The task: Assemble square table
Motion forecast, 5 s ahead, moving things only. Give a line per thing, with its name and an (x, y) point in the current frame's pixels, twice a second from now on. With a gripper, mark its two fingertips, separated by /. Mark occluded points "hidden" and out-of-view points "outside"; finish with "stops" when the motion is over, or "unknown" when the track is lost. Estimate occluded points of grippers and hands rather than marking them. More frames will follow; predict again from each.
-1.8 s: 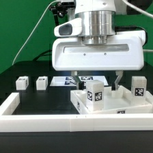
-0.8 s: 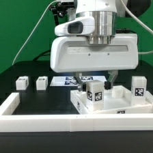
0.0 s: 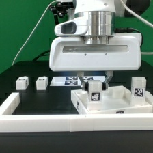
white square tabletop: (111, 104) (112, 103) (112, 103) (112, 103) (111, 103) (111, 103) (111, 103) (111, 103) (115, 104) stops
white table leg: (95, 96) (95, 96) (96, 95) (96, 95) (95, 95) (95, 95) (95, 95) (92, 95) (91, 95) stops
white table leg: (138, 91) (139, 90) (139, 90) (139, 90) (139, 90) (138, 90) (138, 90) (137, 92) (138, 94) (139, 94) (139, 95)
gripper: (88, 90)/(101, 90) (90, 90)/(102, 91) (93, 89)/(101, 91) (94, 89)/(100, 91) (88, 88)/(110, 92) (83, 90)/(111, 91) (80, 90)/(108, 88) (80, 90)/(102, 88) (85, 90)/(97, 89) (85, 89)/(97, 90) (82, 88)/(94, 90)

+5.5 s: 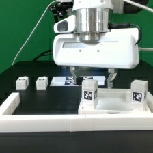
white square tabletop: (114, 105) (114, 105) (114, 105) (114, 105) (114, 105) (114, 105) (114, 105) (114, 105) (114, 105) (111, 105) (108, 104)
white table leg: (90, 95) (90, 95) (90, 95) (90, 95) (90, 95) (90, 95) (90, 95) (90, 95) (90, 95) (87, 95) (84, 94)
white table leg: (139, 96) (139, 96) (139, 96) (139, 96) (139, 96) (139, 96) (139, 96) (139, 96) (139, 96) (136, 95) (133, 95)
gripper: (81, 85)/(105, 87) (80, 84)/(107, 85) (81, 84)/(107, 85) (73, 85)/(98, 86) (71, 87)/(95, 88) (65, 84)/(90, 83) (63, 86)/(88, 85) (65, 93)/(90, 93) (65, 100)/(89, 100) (72, 100)/(82, 100) (76, 100)/(78, 100)

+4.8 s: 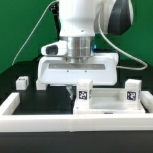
white square tabletop: (108, 104) (108, 104) (106, 103) (103, 100) (98, 98) (90, 97) (85, 97) (77, 99) (68, 101) (61, 102) (58, 100)
white table leg: (84, 94) (84, 94) (86, 94) (91, 92) (98, 91) (101, 90) (103, 89) hidden hidden (93, 84) (88, 82)
white table leg: (133, 95) (133, 95) (132, 93) (130, 88) (127, 83) (118, 80) (107, 78) hidden hidden (60, 78) (50, 75)
gripper: (76, 100)/(78, 100) (76, 100)/(78, 100) (75, 100)/(77, 100) (73, 100)/(75, 100) (75, 101)/(77, 101) (75, 103)/(76, 102) (76, 103)/(77, 102) (82, 107)/(81, 106) (84, 106)/(82, 105) (86, 106)/(84, 105) (91, 104)/(89, 103)

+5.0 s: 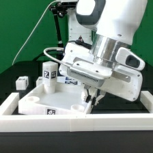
white square tabletop: (58, 100) (51, 103) (63, 98) (64, 99) (66, 100) (80, 100) (97, 99) (110, 99) (109, 98) (108, 100) (105, 102)
white table leg: (88, 82) (81, 84) (90, 79) (91, 79) (93, 80) (104, 80) (118, 80) (127, 79) (126, 79) (124, 80) (121, 82)
white table leg: (50, 75) (44, 78) (52, 74) (52, 74) (54, 75) (66, 76) (80, 76) (89, 74) (89, 73) (86, 76) (82, 80)
gripper: (91, 104)/(89, 103) (85, 105)/(83, 104) (98, 99)/(96, 98) (97, 100)/(95, 99) (98, 100)/(96, 100) (110, 100)/(108, 100) (131, 100)/(129, 99) (139, 100)/(137, 99) (138, 100)/(136, 99) (138, 100)/(136, 99) (137, 101)/(135, 100)

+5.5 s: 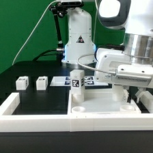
white square tabletop: (103, 105) (114, 104) (112, 104) (110, 105) stops
white table leg: (118, 83) (129, 82) (129, 82) stops
white table leg: (77, 83) (88, 82) stops
gripper: (132, 103)/(130, 102) (143, 101)/(141, 100) (141, 101)/(139, 100) (144, 99)/(120, 94) (128, 76)/(101, 72) (122, 76)/(95, 72) (105, 78)/(84, 75) (85, 72)/(74, 69) (61, 68)/(60, 67) (58, 68)/(65, 67) (48, 68)/(67, 68)

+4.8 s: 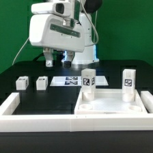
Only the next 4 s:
gripper: (51, 67)/(66, 67) (43, 69)/(65, 68) (36, 69)/(59, 68) (37, 70)/(60, 69) (34, 73)/(55, 73) (30, 75)/(51, 74) (35, 77)/(55, 76) (35, 77)/(55, 76) (34, 80)/(53, 79)

